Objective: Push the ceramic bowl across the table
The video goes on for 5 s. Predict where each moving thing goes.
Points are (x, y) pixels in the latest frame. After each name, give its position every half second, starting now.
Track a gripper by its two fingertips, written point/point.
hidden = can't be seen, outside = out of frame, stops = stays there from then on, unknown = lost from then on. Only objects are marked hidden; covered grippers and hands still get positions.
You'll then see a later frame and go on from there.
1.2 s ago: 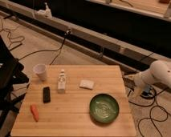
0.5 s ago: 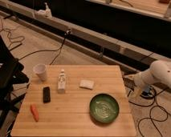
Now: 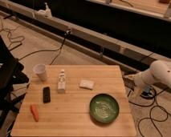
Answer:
green ceramic bowl: (104, 108) (104, 108) (104, 108) (104, 108) (104, 108) (104, 108) (104, 108) (104, 108) (104, 108) (101, 109) (96, 110)
robot's right gripper: (133, 97)/(126, 79) (132, 95)/(126, 80) (129, 90)/(128, 86) (129, 90)/(129, 89) (128, 99)/(127, 98) (127, 102)/(127, 101) (128, 103)/(128, 102) (127, 105)/(126, 104) (123, 108)/(122, 107) (119, 108)/(118, 107) (112, 108)/(112, 107)

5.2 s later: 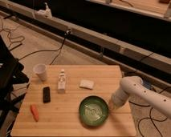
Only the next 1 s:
green ceramic bowl: (94, 111) (87, 113) (80, 115)
robot's right gripper: (109, 110)/(109, 109) (104, 110)/(103, 109) (96, 111)/(96, 110)

